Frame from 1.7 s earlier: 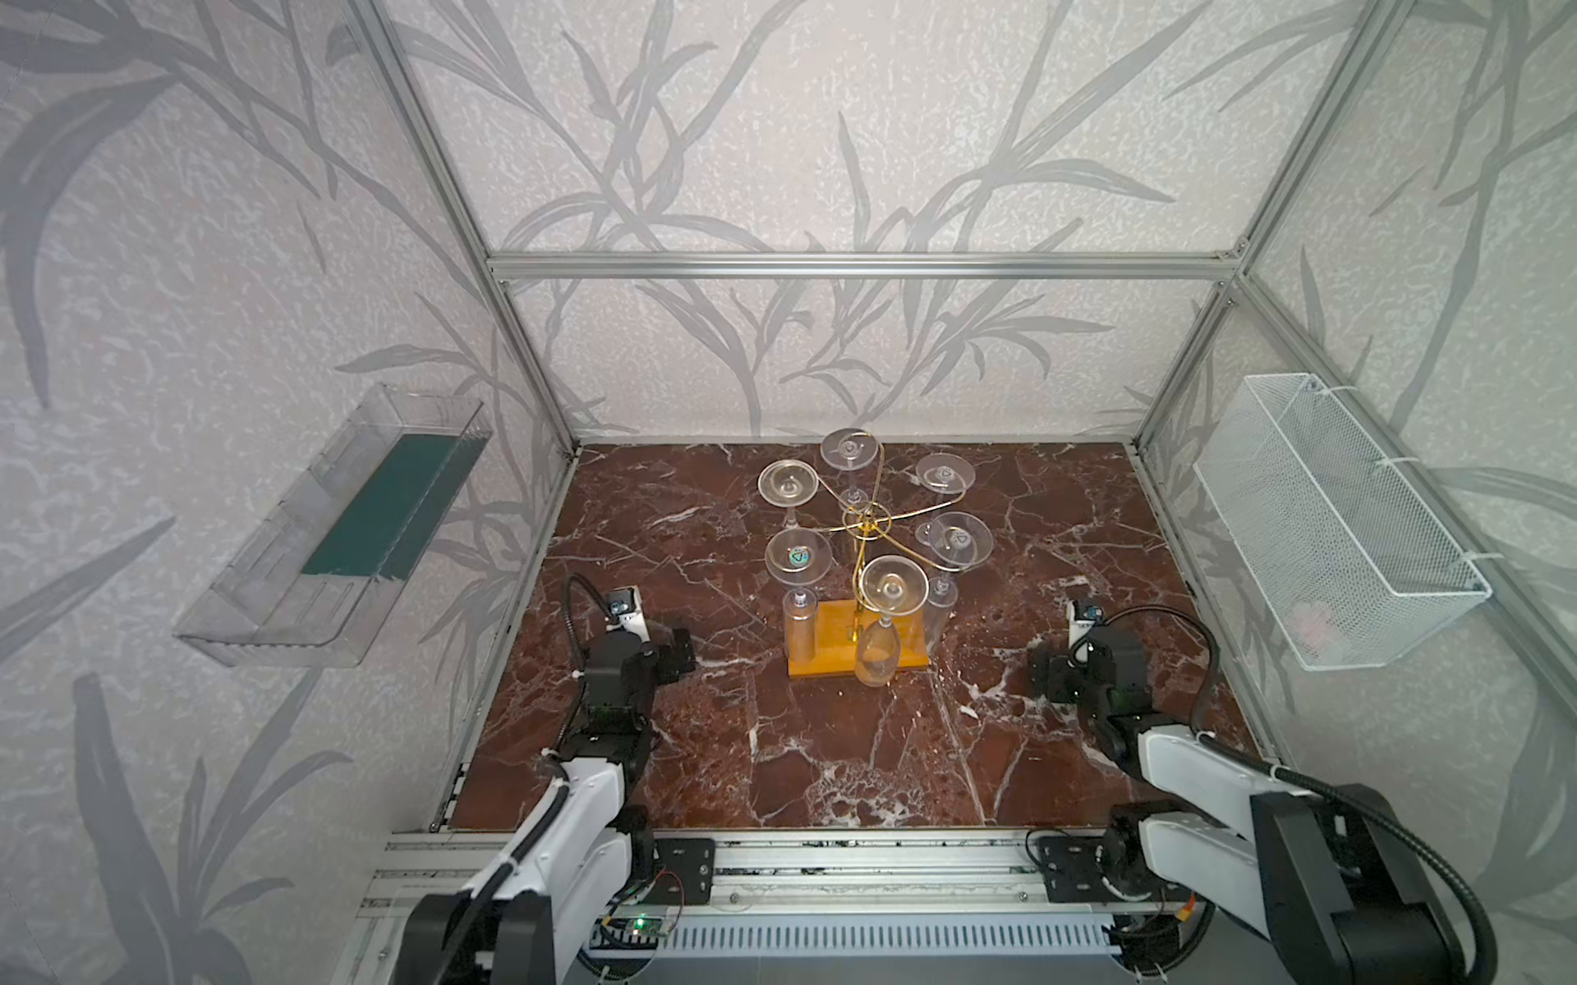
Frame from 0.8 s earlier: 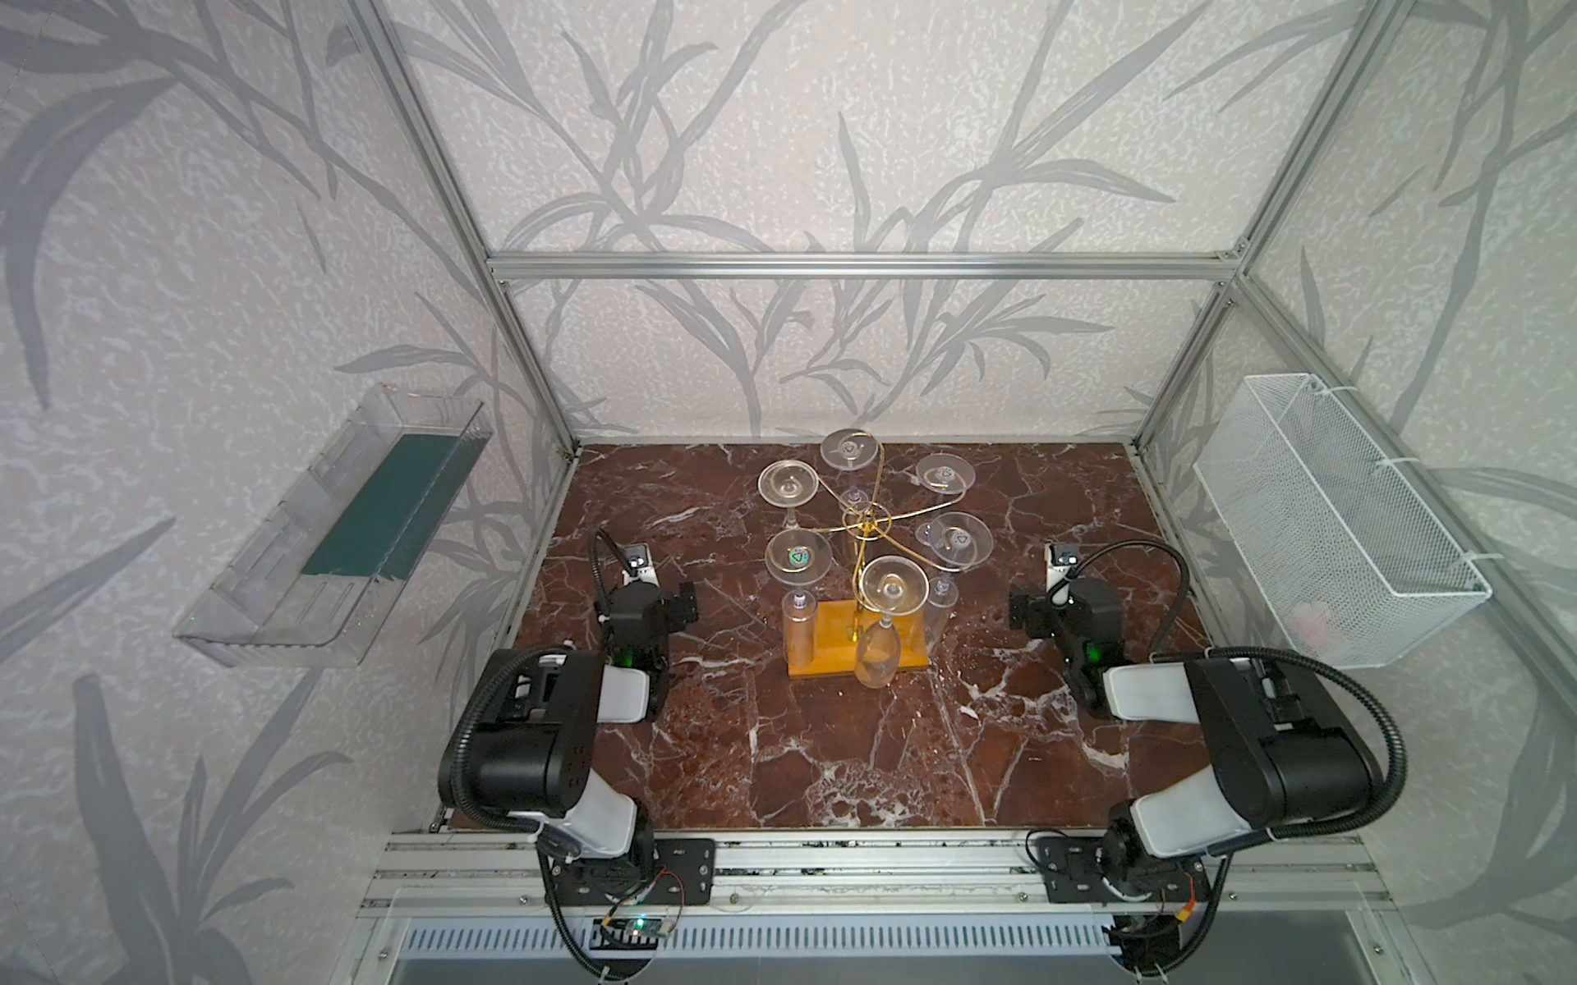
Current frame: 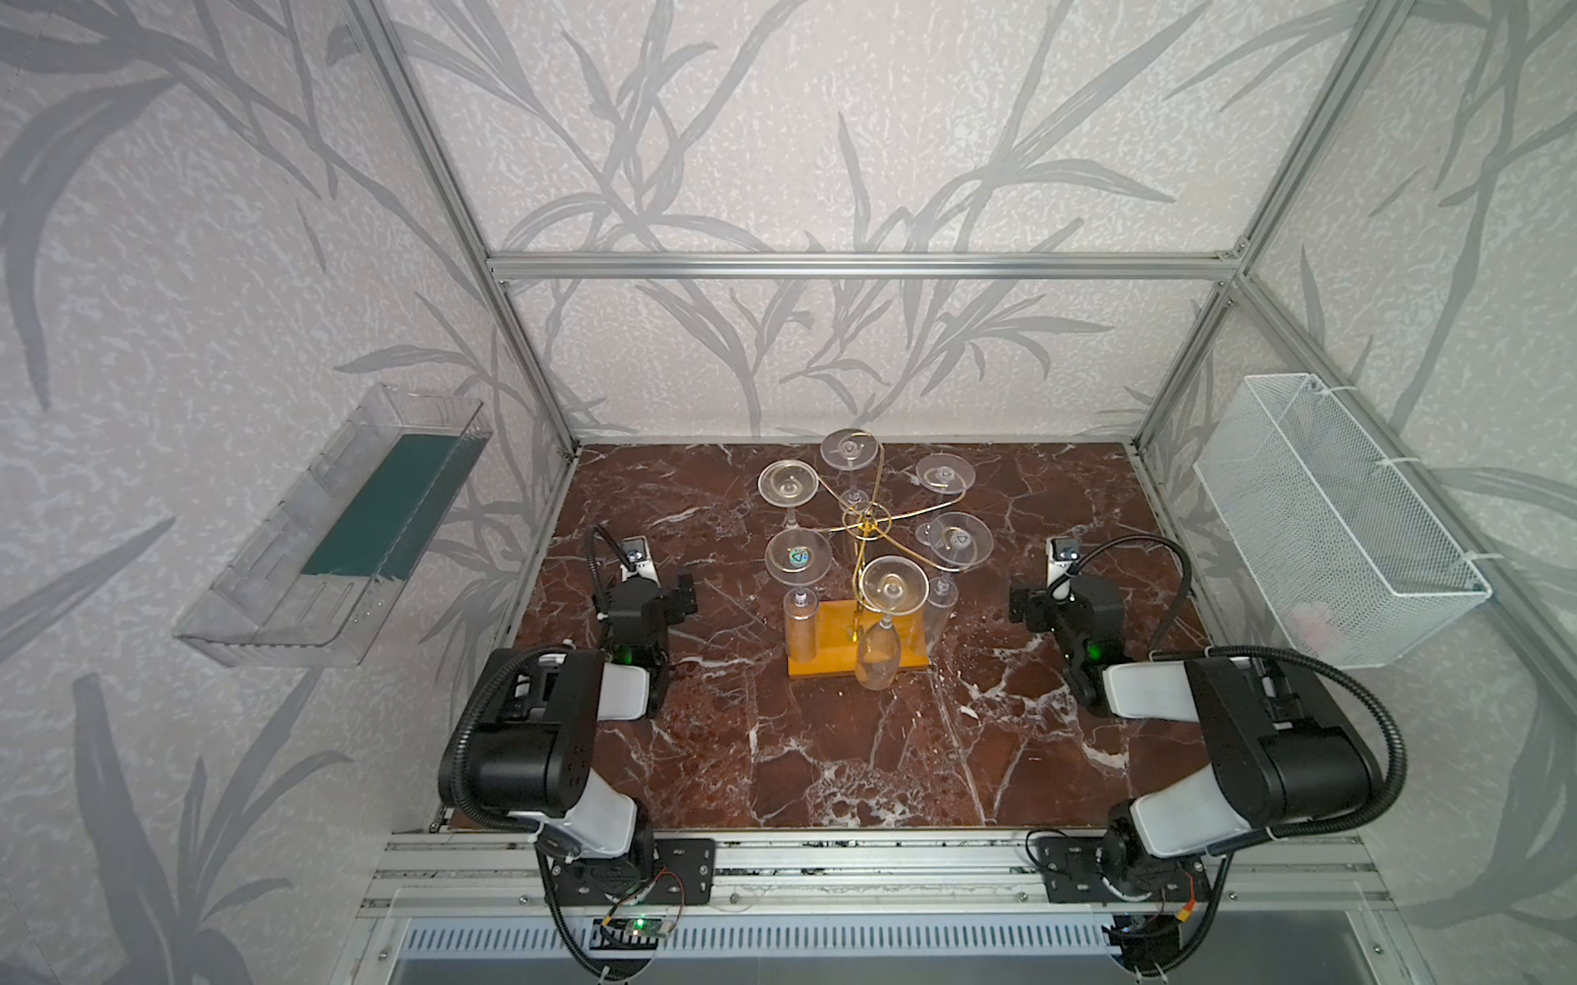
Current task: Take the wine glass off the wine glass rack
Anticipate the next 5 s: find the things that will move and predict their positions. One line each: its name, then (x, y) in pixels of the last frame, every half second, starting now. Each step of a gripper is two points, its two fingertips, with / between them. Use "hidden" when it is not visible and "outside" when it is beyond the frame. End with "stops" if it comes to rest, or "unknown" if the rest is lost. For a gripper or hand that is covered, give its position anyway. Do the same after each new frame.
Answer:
robot's left gripper: (618, 576)/(677, 566) (591, 535)/(657, 521) (606, 528)/(664, 509) (683, 502)/(711, 479) (756, 488)/(777, 466) (760, 495)/(774, 477) (765, 492)/(772, 482) (765, 488)/(769, 483) (765, 482)/(766, 480) (757, 477)/(757, 476) (763, 453)/(763, 452)
robot's right gripper: (1015, 576)/(1072, 572) (1022, 562)/(1082, 557) (1065, 512)/(1133, 513) (1034, 536)/(1088, 537) (1025, 543)/(1072, 542) (1020, 548)/(1063, 548) (1019, 551)/(1062, 553) (1019, 555)/(1063, 556) (1022, 558)/(1065, 560) (1023, 557)/(1066, 559) (1032, 545)/(1077, 544)

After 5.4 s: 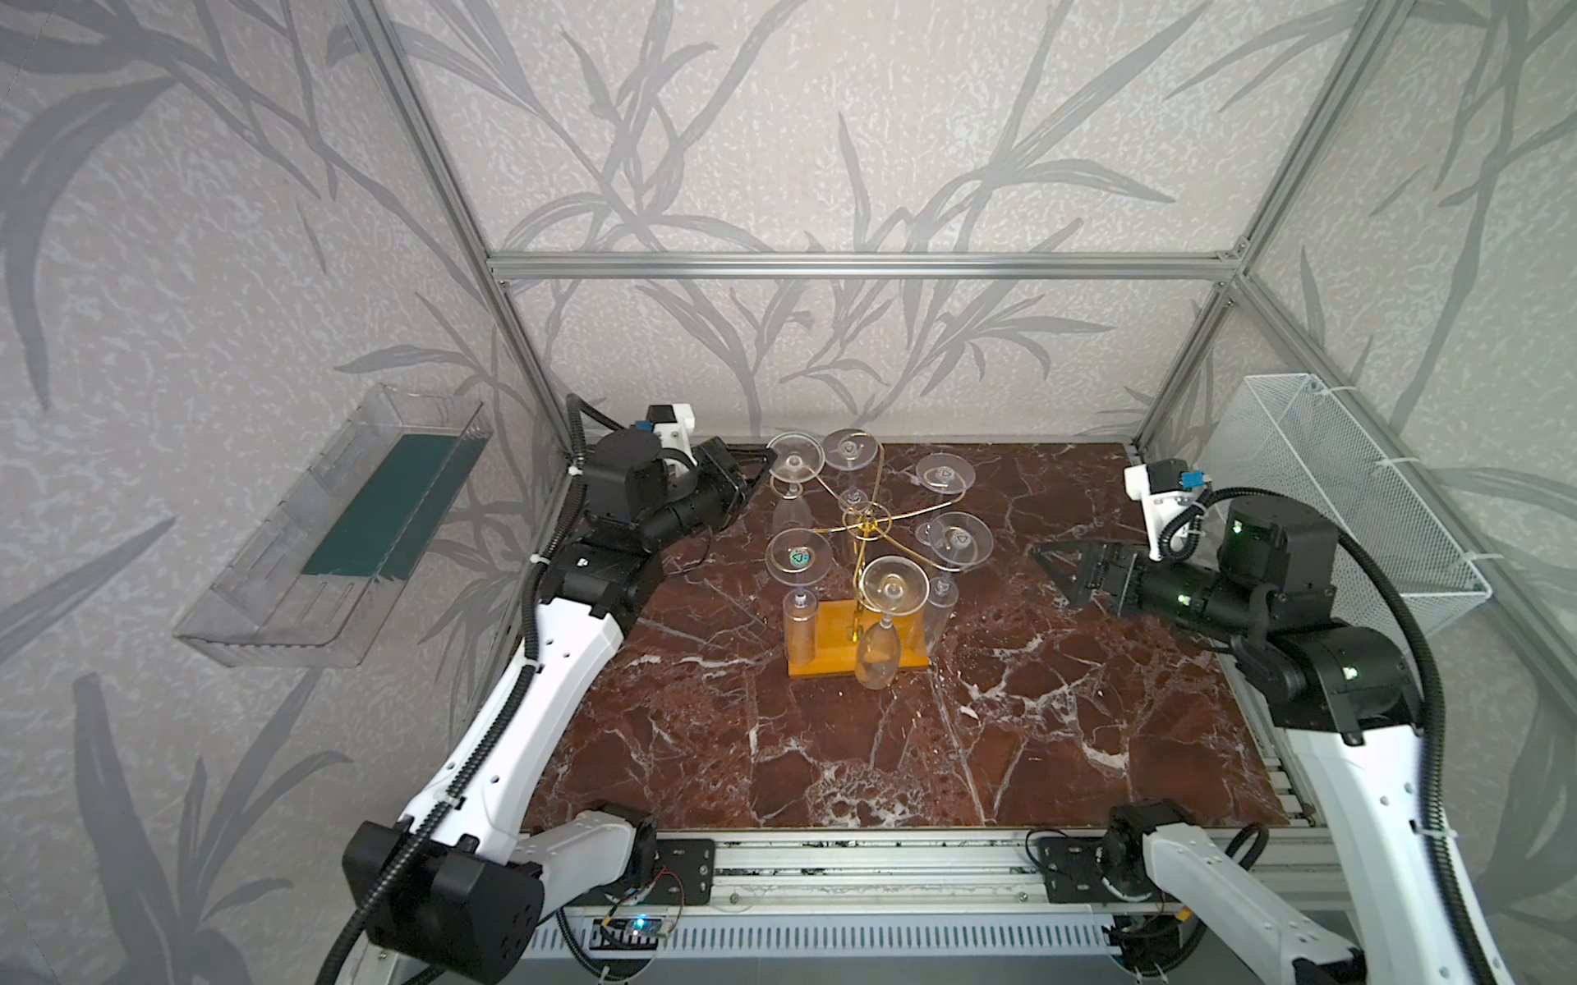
clear tapered wine glass: (791, 502) (793, 514) (795, 525) (779, 542) (761, 552) (752, 539) (734, 495) (749, 464) (797, 429) (860, 374) (880, 368)
robot's left gripper: (774, 455)/(774, 455) (785, 464)/(786, 463) (790, 482)/(790, 481) (770, 495)/(770, 494) (754, 508)/(754, 508) (746, 499)/(746, 498) (722, 444)/(723, 443) (766, 424)/(766, 425) (845, 449)/(846, 450) (906, 486)/(907, 487) (930, 496)/(930, 497)
robot's right gripper: (1034, 547)/(1080, 546) (1034, 551)/(1081, 551) (1036, 554)/(1083, 554) (1038, 559)/(1087, 559) (1040, 559)/(1088, 559) (1044, 541)/(1094, 540) (1029, 516)/(1071, 515) (995, 462)/(1020, 456) (936, 443)/(953, 431) (903, 443)/(918, 431) (884, 454)/(895, 444)

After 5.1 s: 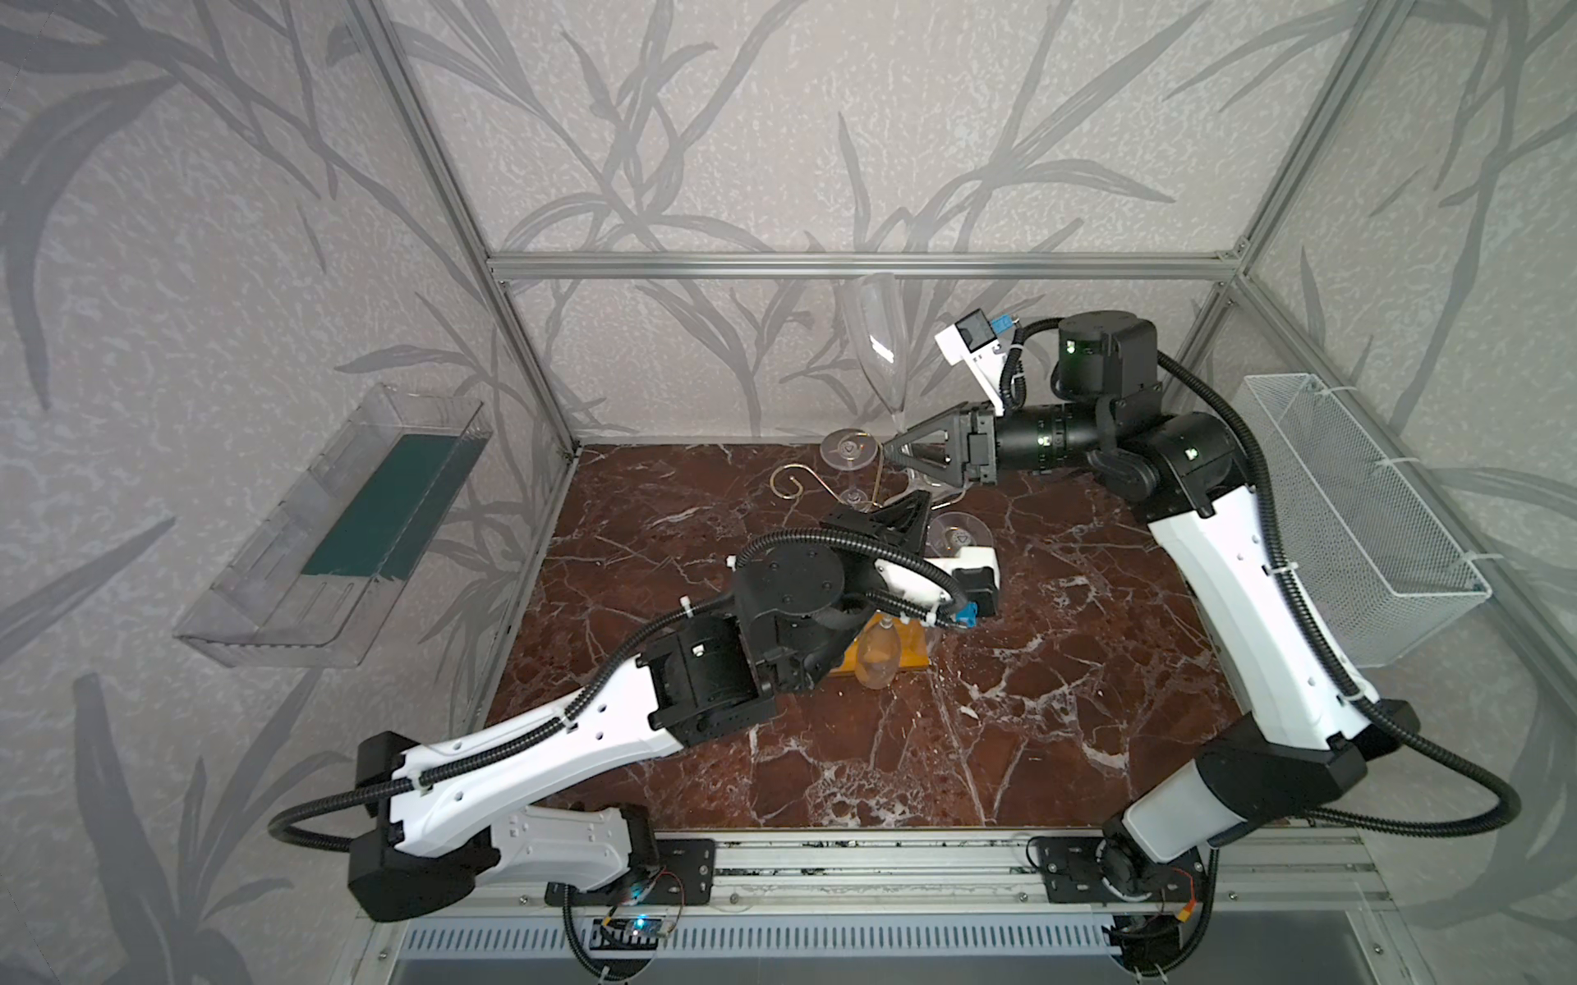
clear tapered wine glass: (885, 367) (899, 361) (914, 355) (942, 353) (908, 381) (884, 396) (882, 396) (872, 392) (781, 337) (707, 337) (717, 413)
robot's left gripper: (930, 498)/(930, 499) (933, 502)/(933, 503) (868, 456)/(920, 531) (788, 336)/(854, 381) (862, 341)/(908, 367) (878, 342)/(911, 351) (885, 342)/(907, 345) (867, 336)/(891, 338) (760, 287)/(786, 283) (683, 287)/(714, 285) (694, 384)/(725, 383)
robot's right gripper: (885, 450)/(894, 443) (889, 447)/(890, 446) (910, 427)/(912, 426) (938, 429)/(939, 427) (907, 459)/(908, 457) (893, 473)/(894, 471) (890, 472)/(891, 470) (882, 481)/(901, 449) (952, 453)/(986, 402) (985, 492)/(1035, 445) (1033, 493)/(1096, 465)

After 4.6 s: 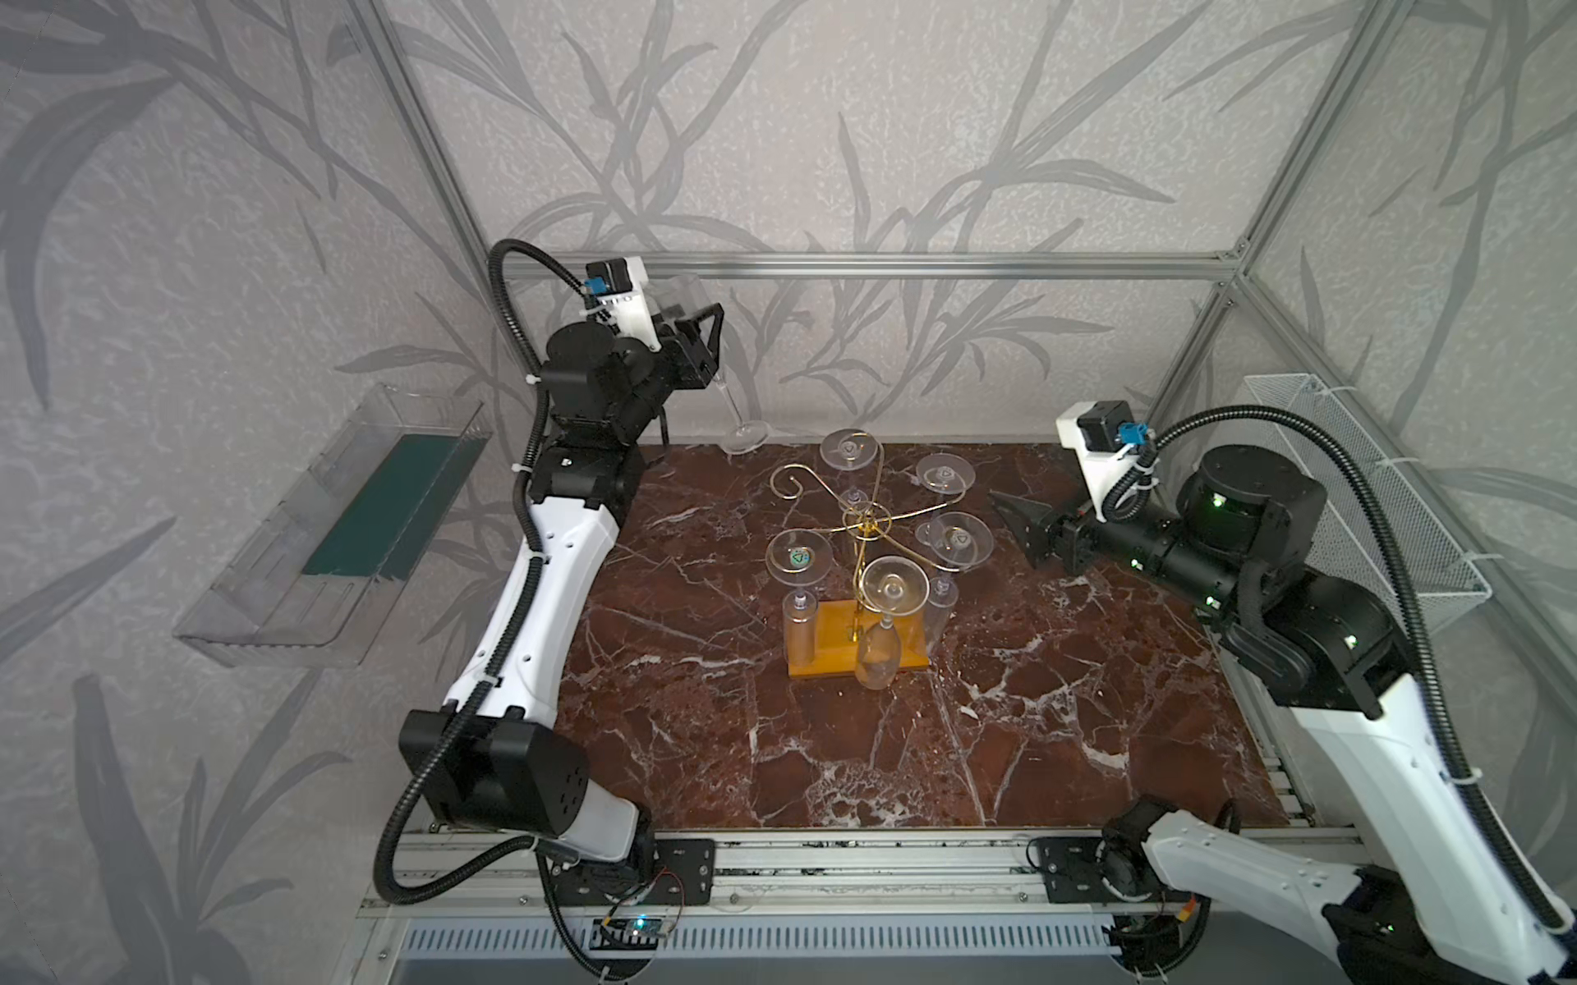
clear tapered wine glass: (705, 364) (720, 425) (736, 475) (752, 486) stops
robot's left gripper: (684, 310)/(716, 308) (699, 395)/(729, 395) (721, 432)/(749, 435) (734, 445)/(763, 451) (733, 452)/(762, 456) (716, 454)/(769, 461) (703, 467)/(759, 471) (683, 453)/(744, 453) (637, 456)/(702, 440) (615, 503)/(670, 481) (695, 580)/(714, 552)
robot's right gripper: (991, 493)/(1045, 449) (1038, 493)/(1101, 468) (1050, 491)/(1113, 473) (1054, 492)/(1117, 474) (1050, 496)/(1112, 479) (1051, 495)/(1113, 478) (1051, 490)/(1113, 475) (1048, 472)/(1107, 460) (1047, 476)/(1103, 464) (1037, 474)/(1087, 459) (1026, 482)/(1073, 467)

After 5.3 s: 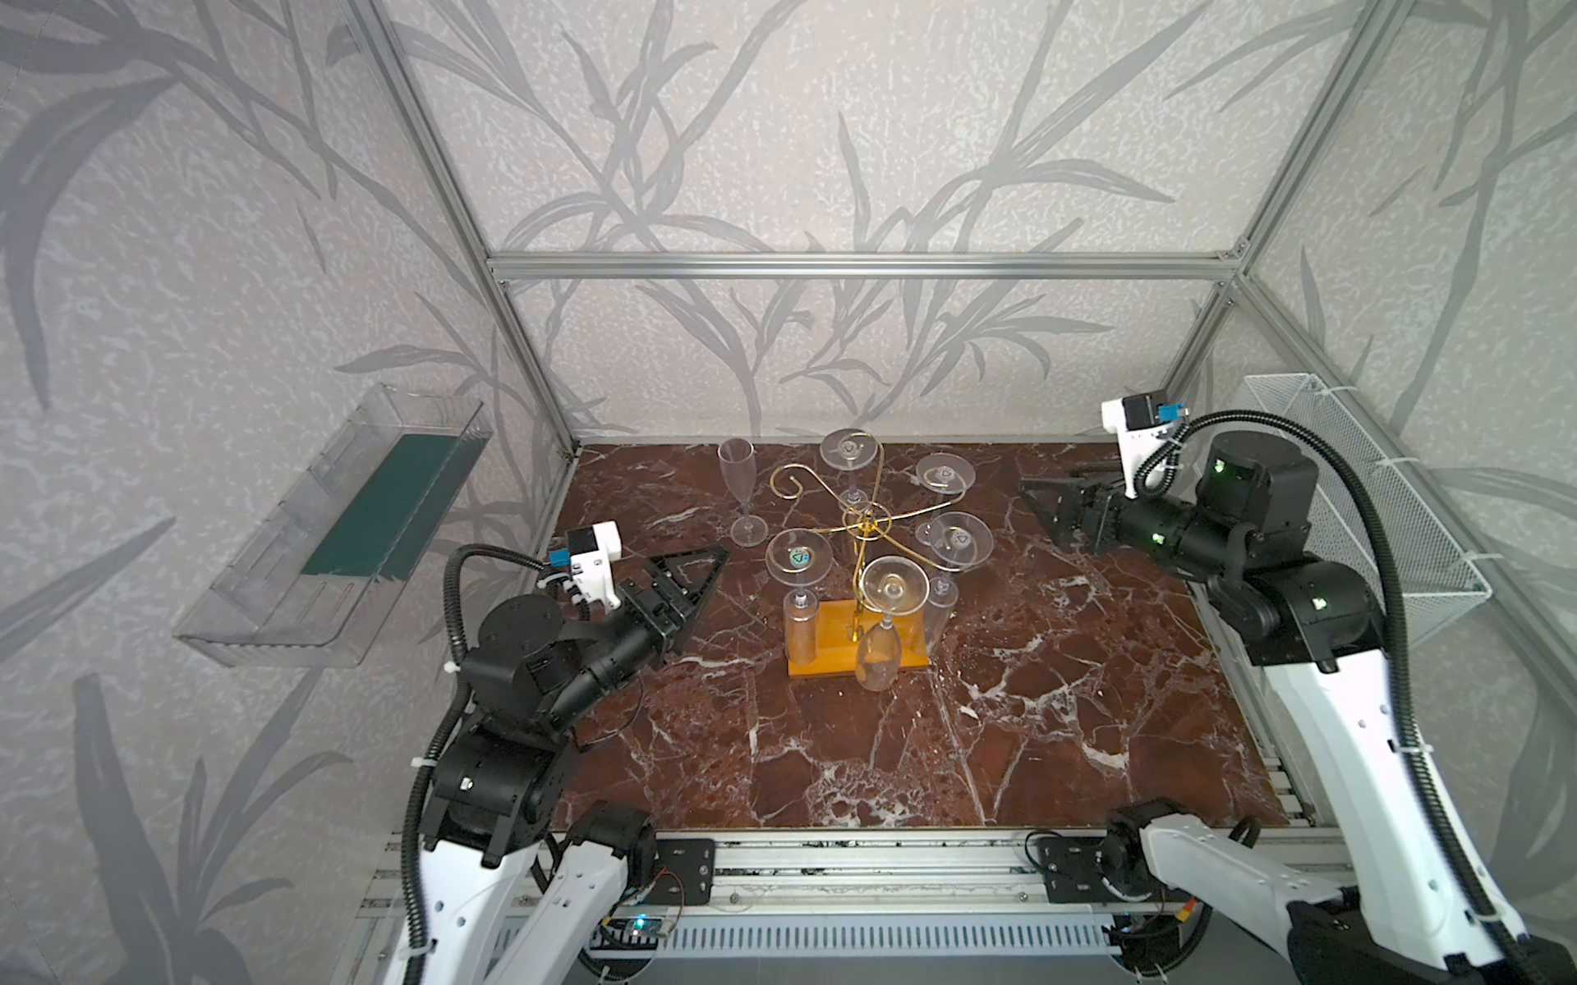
clear straight-sided wine glass: (798, 606) (798, 606) (798, 606) (798, 606) (786, 609) (778, 597) (772, 573) (795, 567) (817, 594) (775, 636) (710, 635)
robot's left gripper: (718, 584)/(728, 552) (770, 591)/(783, 558) (791, 585)/(800, 565) (796, 580)/(800, 573) (798, 577)/(798, 576) (792, 573)/(792, 572) (787, 542)/(787, 541) (820, 525)/(820, 524) (842, 564)/(843, 563) (800, 609)/(800, 608) (740, 606)/(741, 605)

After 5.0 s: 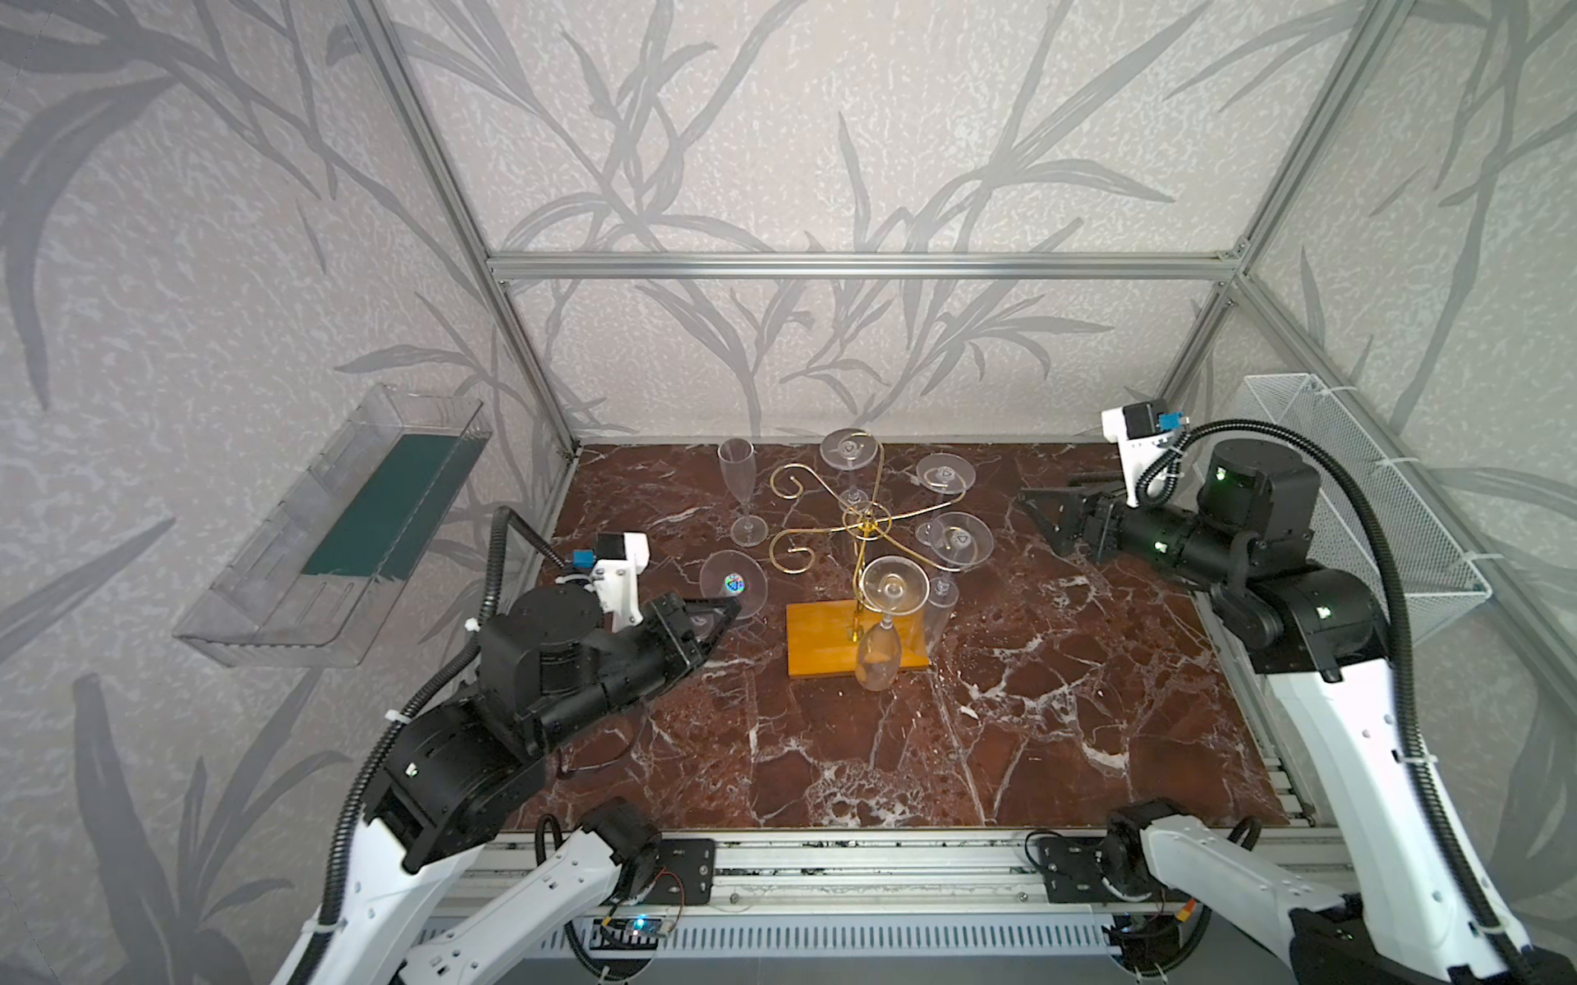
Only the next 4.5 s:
clear straight-sided wine glass: (710, 635) (654, 536) (706, 411) (849, 340) (909, 358) (917, 364) (919, 364) (933, 362) (934, 372) (920, 394)
robot's left gripper: (740, 606)/(741, 605) (726, 527)/(728, 527) (781, 471)/(782, 472) (870, 477)/(870, 478) (898, 495)/(898, 496) (901, 497)/(902, 499) (889, 478)/(899, 515) (818, 383)/(878, 442) (842, 359)/(894, 403) (891, 346)/(926, 388)
robot's right gripper: (1020, 493)/(1064, 479) (1022, 495)/(1066, 479) (1011, 459)/(1050, 441) (949, 464)/(973, 430) (900, 480)/(920, 444) (895, 456)/(896, 455) (894, 457)/(895, 455) (910, 454)/(911, 451) (916, 465)/(917, 462) (900, 490)/(900, 487)

